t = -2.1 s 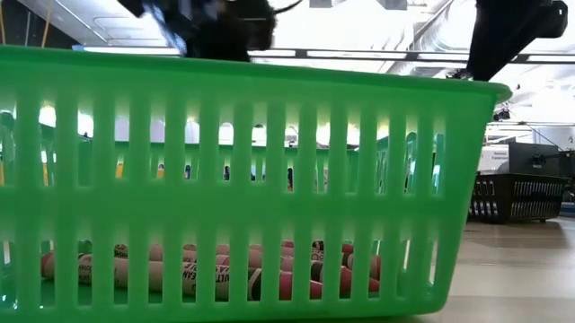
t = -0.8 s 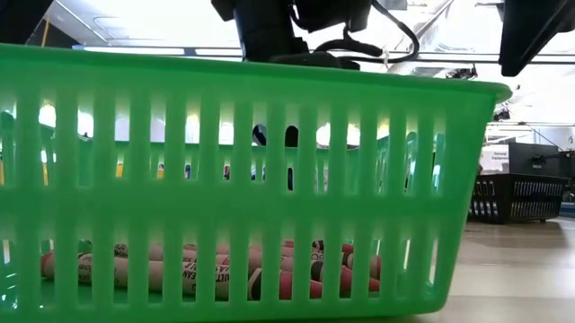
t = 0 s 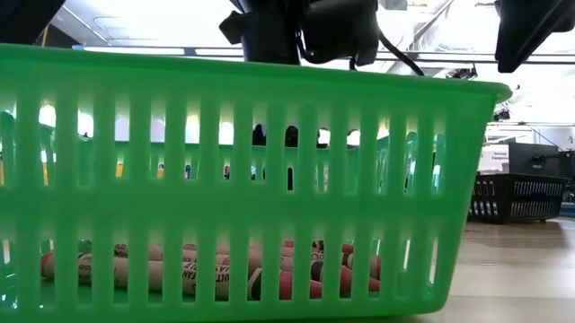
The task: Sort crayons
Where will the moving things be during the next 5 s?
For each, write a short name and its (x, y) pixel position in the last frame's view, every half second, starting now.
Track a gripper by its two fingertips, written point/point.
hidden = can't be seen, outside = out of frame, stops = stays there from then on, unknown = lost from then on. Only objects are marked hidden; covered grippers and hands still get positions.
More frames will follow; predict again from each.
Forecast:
left gripper: (286, 189)/(291, 189) (281, 182)/(287, 182) (240, 154)/(246, 154) (145, 94)/(151, 94) (78, 112)/(84, 112) (61, 153)/(67, 153) (56, 157)/(79, 157) (123, 105)/(144, 105) (162, 152)/(182, 152) (164, 175)/(182, 175) (164, 187)/(182, 187)
right gripper: (499, 71)/(509, 73) (509, 70)/(520, 72) (507, 70)/(518, 73) (487, 69)/(498, 77) (441, 70)/(453, 81) (385, 78)/(402, 84) (366, 88)/(376, 92) stops

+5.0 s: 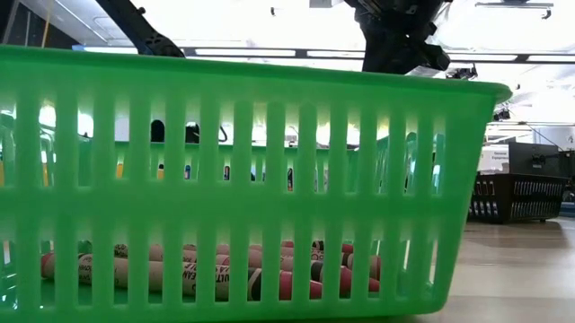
left gripper: (164, 187)/(182, 187) (164, 189)/(182, 189) (168, 190)/(179, 190) (168, 190)/(179, 190) (168, 190)/(179, 190) (169, 190)/(177, 190) (171, 190)/(176, 190) (148, 167)/(154, 167) (120, 137)/(126, 137) (93, 121)/(99, 121) (72, 155)/(79, 155)

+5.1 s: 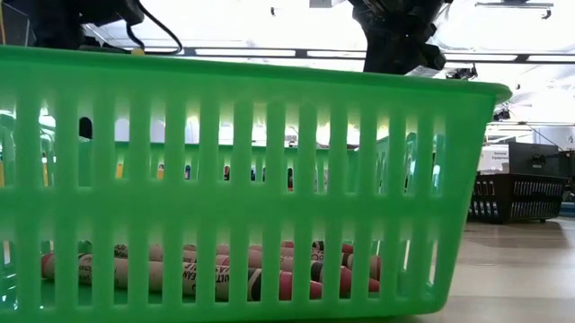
left gripper: (68, 161)/(75, 161) (61, 161)/(83, 161) (128, 150)/(148, 150) (130, 172)/(149, 172) (132, 179)/(150, 179) (133, 185)/(151, 185) (136, 188)/(149, 188) (138, 191)/(147, 191) (142, 186)/(150, 186) (146, 180)/(152, 180) (149, 175)/(155, 175)
right gripper: (364, 92)/(375, 95) (364, 92)/(375, 95) (364, 92)/(375, 95) (361, 91)/(372, 94) (350, 87)/(361, 91) stops

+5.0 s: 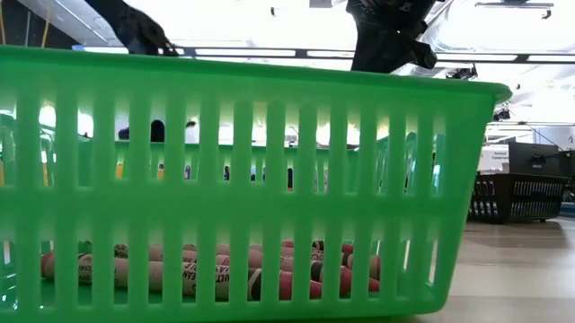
pink crayon: hidden hidden (235, 44) (220, 30) (204, 16) hidden (270, 259) stops
left gripper: (149, 175)/(155, 175) (171, 126)/(178, 122) (193, 76)/(202, 70) (186, 47)/(199, 39) (175, 51)/(194, 42) (187, 83)/(216, 72) (289, 18)/(300, 11) (226, 136)/(247, 136) (216, 165)/(235, 165) (211, 182)/(229, 182) (211, 187)/(225, 187)
right gripper: (350, 87)/(361, 91) (351, 87)/(362, 91) (352, 87)/(363, 91) (349, 85)/(360, 89) (353, 79)/(364, 84) (369, 69)/(382, 75) (378, 36)/(390, 48) (394, 12)/(403, 22) (368, 44)/(377, 51) (353, 77)/(362, 82) (353, 101)/(362, 104)

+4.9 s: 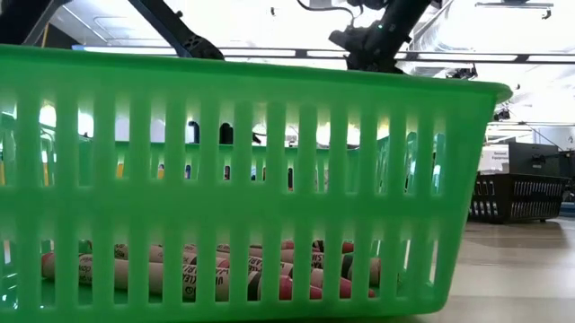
dark crayon: hidden hidden hidden hidden (295, 50) (298, 48) (308, 49) (315, 51) (316, 48) (316, 48) hidden
left gripper: (210, 187)/(226, 187) (212, 190)/(217, 190) (213, 181)/(218, 181) (255, 111)/(259, 110) (297, 52)/(299, 49) (300, 50)/(302, 47) (310, 51)/(312, 48) (316, 52)/(319, 49) (318, 50)/(321, 46) (318, 51)/(321, 47) (317, 55)/(321, 49)
right gripper: (352, 100)/(361, 103) (355, 104)/(364, 107) (358, 65)/(366, 71) (337, 49)/(342, 56) (314, 39)/(317, 47) (326, 37)/(328, 46) (325, 33)/(328, 45) (319, 32)/(327, 52) (311, 36)/(317, 55) (325, 50)/(329, 56) (388, 96)/(393, 100)

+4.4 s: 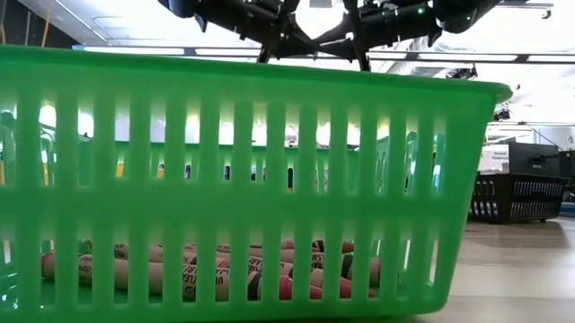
left gripper: (318, 50)/(321, 47) (317, 54)/(321, 48) (316, 58)/(321, 50) (315, 61)/(320, 52) (274, 121)/(286, 116) (240, 159)/(257, 156) (230, 141)/(247, 139) (214, 118)/(231, 117) (191, 92)/(208, 90) (184, 96)/(201, 95) (182, 98)/(199, 96)
right gripper: (312, 41)/(316, 48) (375, 87)/(380, 91) (439, 133)/(444, 135) (478, 158)/(488, 161) (443, 118)/(453, 121) (395, 100)/(406, 104) (355, 141)/(366, 143) (320, 179)/(332, 180) (317, 189)/(329, 191) stops

